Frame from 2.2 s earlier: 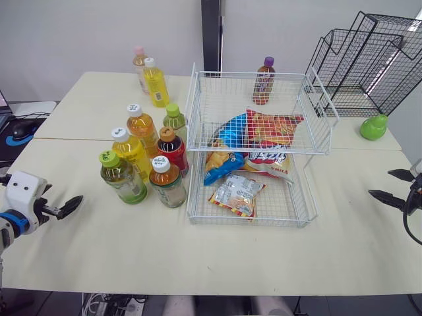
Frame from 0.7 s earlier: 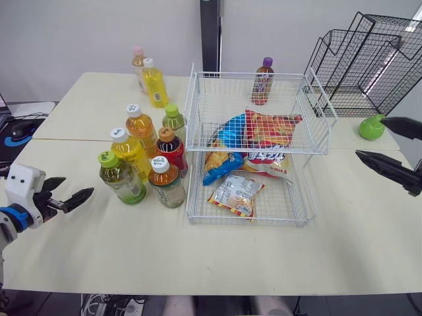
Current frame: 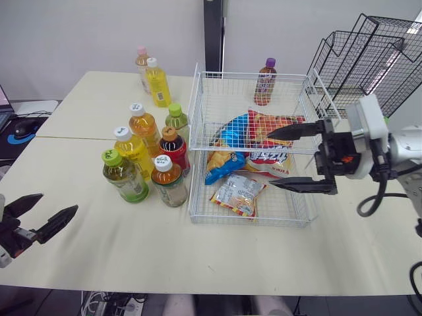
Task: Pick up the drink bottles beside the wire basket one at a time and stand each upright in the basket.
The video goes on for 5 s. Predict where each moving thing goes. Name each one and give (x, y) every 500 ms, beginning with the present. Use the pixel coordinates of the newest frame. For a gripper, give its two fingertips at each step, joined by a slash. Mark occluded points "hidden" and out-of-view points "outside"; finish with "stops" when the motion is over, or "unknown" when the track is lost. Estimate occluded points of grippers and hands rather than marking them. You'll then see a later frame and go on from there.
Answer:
large green tea bottle with green cap: (125, 176) (129, 175) (127, 175) (127, 175) (123, 178) (121, 164) (118, 87) (188, 37) (268, 50) (291, 69) (292, 71)
left gripper: (44, 194)/(78, 205) (81, 163)/(118, 172) (102, 146)/(139, 151) (112, 145)/(134, 148) (107, 150)/(123, 153) (106, 130)/(121, 133) (96, 37)/(109, 38) outside (313, 14)/(324, 24) (304, 11)/(317, 23) (290, 4)/(305, 21)
right gripper: (267, 136)/(268, 182) (260, 143)/(265, 188) (260, 145)/(266, 190) (261, 145)/(266, 191) (262, 145)/(267, 191) (269, 141)/(270, 187) (301, 122)/(292, 169) (334, 114)/(312, 157) (356, 111)/(320, 147) (357, 109)/(318, 143) (352, 109)/(314, 143)

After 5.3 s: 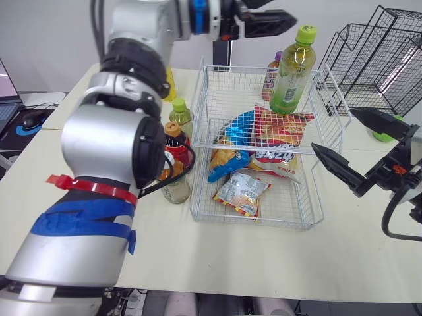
yellow drink bottle with white cap: hidden hidden hidden (142, 148) (142, 148) (141, 148) (140, 98) (177, 37) (215, 45) (251, 69) (258, 73)
left gripper: (282, 0)/(297, 20) (213, 49)/(232, 66) (144, 97)/(167, 113) (109, 124)/(135, 135) (122, 119)/(144, 125) (129, 117)/(143, 122) (125, 50)/(137, 58) outside outside (270, 27)/(280, 39) (268, 25)/(283, 43)
right gripper: (349, 109)/(311, 144) (320, 122)/(293, 161) (291, 135)/(276, 178) (271, 148)/(262, 196) (270, 147)/(262, 194) (288, 134)/(275, 180) (329, 119)/(302, 160) (334, 127)/(304, 167) (343, 126)/(311, 165) (356, 121)/(321, 160) (355, 124)/(319, 163)

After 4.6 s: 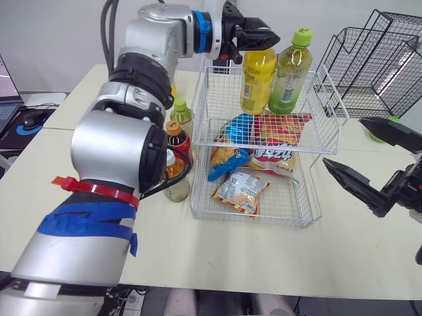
orange drink bottle with white cap: hidden hidden hidden (149, 126) (157, 124) (152, 125) (144, 122) (135, 120) (128, 80) (168, 34) (214, 28)
left gripper: (270, 27)/(280, 39) (268, 25)/(284, 43) (205, 31)/(222, 55) (146, 48)/(164, 75) (115, 95)/(138, 111) (126, 86)/(152, 94) (127, 87)/(148, 94) (128, 87)/(143, 94) (125, 41)/(137, 49) outside (233, 0)/(245, 0)
right gripper: (359, 120)/(322, 159) (354, 125)/(318, 165) (329, 138)/(302, 182) (306, 150)/(286, 198) (295, 156)/(280, 205) (301, 151)/(283, 200) (308, 144)/(287, 191) (315, 136)/(292, 183) (328, 126)/(300, 169) (331, 129)/(302, 170) (334, 134)/(303, 173)

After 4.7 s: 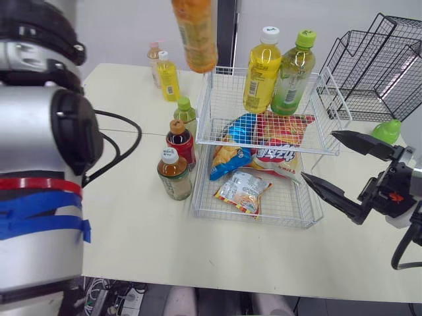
orange drink bottle with white cap: (195, 23) (226, 32) (230, 65) (229, 68) (226, 68) (230, 71) (232, 74) (233, 73) (233, 73) (234, 71) (236, 70)
brown tea bottle with green label and white cap: (175, 174) (174, 174) (175, 174) (174, 174) (173, 175) (176, 175) (178, 174) (178, 175) (178, 176) (154, 146) (138, 98)
left gripper: outside (233, 0)/(245, 0) (238, 19)/(250, 30) (223, 0)/(243, 19) (149, 10)/(171, 39) (149, 85)/(176, 105) (149, 145)/(181, 155) (155, 147)/(187, 151) (164, 146)/(192, 150) (150, 108)/(171, 115) (133, 70)/(148, 80)
right gripper: (330, 133)/(301, 173) (336, 134)/(305, 173) (340, 134)/(307, 173) (342, 132)/(309, 172) (329, 128)/(301, 170) (294, 161)/(281, 212) (270, 180)/(266, 235) (275, 168)/(269, 220) (278, 168)/(272, 220) (285, 154)/(275, 204) (294, 142)/(278, 188)

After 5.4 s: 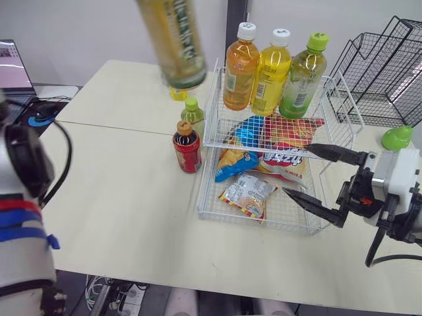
large green tea bottle with green cap: (304, 78) (300, 77) (297, 77) (293, 76) (289, 75) (292, 77) stops
yellow drink bottle with white cap: (271, 74) (267, 74) (263, 73) (260, 72) (258, 73) (260, 75) stops
orange drink bottle with white cap: (241, 68) (238, 68) (235, 68) (231, 67) (228, 68) (231, 70) stops
brown tea bottle with green label and white cap: (169, 30) (231, 60) (292, 91) (301, 97) stops
dark tea bottle with red label: (187, 147) hidden hidden hidden (179, 149) (181, 149) (185, 149) (183, 149) (182, 149) (182, 149) (168, 128)
pale green bottle with green cap: (193, 124) hidden hidden hidden (183, 125) (186, 125) stops
left gripper: outside outside (341, 60)/(351, 72) (331, 51)/(345, 77) (264, 35)/(275, 65) (208, 68)/(224, 91) (158, 112)/(181, 126) (167, 116)/(196, 126) (170, 118)/(193, 126) (173, 119)/(189, 126) (163, 93)/(175, 101)
right gripper: (303, 147)/(282, 188) (321, 145)/(294, 183) (338, 143)/(306, 179) (343, 142)/(310, 178) (344, 137)/(311, 174) (326, 141)/(298, 184) (303, 147)/(281, 198) (301, 152)/(281, 203) (298, 156)/(280, 207) (296, 160)/(278, 210) (300, 153)/(281, 202)

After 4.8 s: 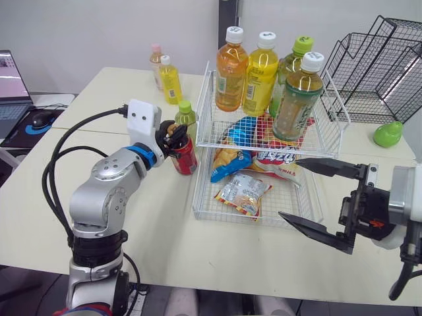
dark tea bottle with red label: (181, 149) (165, 92) (217, 40) (271, 81) (269, 88) (268, 91) stops
left gripper: (175, 120)/(187, 126) (150, 66)/(164, 76) outside (292, 25)/(304, 38) (292, 32)/(304, 53) (251, 22)/(269, 52) (160, 13)/(184, 41) (157, 65)/(181, 82) (161, 88)/(183, 99) (170, 93)/(189, 100) (177, 97)/(194, 101)
right gripper: (295, 162)/(278, 212) (309, 142)/(287, 189) (326, 136)/(298, 177) (340, 132)/(307, 173) (342, 133)/(308, 174) (338, 133)/(305, 175) (328, 133)/(299, 179) (323, 136)/(296, 185) (321, 140)/(295, 190) (321, 143)/(295, 195) (320, 145)/(295, 198)

